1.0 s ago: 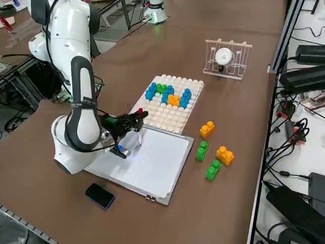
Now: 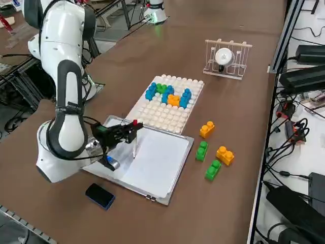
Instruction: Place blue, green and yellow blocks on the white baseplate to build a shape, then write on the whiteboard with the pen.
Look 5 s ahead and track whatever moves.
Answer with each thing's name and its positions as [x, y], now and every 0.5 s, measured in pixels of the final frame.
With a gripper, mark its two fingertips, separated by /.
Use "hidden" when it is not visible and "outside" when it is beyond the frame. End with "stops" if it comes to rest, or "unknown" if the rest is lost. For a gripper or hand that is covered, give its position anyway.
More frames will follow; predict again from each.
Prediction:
white pen with red cap: [135, 139] [140, 136] [145, 133] [149, 133] [153, 134] [156, 135] [161, 136] [166, 138] [172, 140] [173, 139] [175, 140]
gripper: [138, 123]/[141, 124] [140, 124]/[142, 125] [146, 119]/[149, 120] [154, 113]/[157, 113] [151, 112]/[155, 112] [153, 115]/[156, 115] [167, 123]/[171, 124] [177, 124]/[181, 125] [175, 131]/[179, 132] [175, 131]/[179, 132] [180, 128]/[184, 129]

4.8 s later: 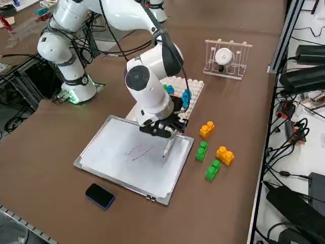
white pen with red cap: [173, 138] [176, 141] [179, 143] [178, 143] [177, 142] stops
gripper: [177, 130]/[181, 131] [181, 128]/[185, 128] [176, 126]/[190, 129] [177, 122]/[196, 124] [173, 106]/[195, 101] [172, 90]/[193, 79] [173, 87]/[194, 75] [174, 81]/[195, 68] [176, 66]/[193, 52] [170, 44]/[184, 32] [159, 33]/[172, 22]

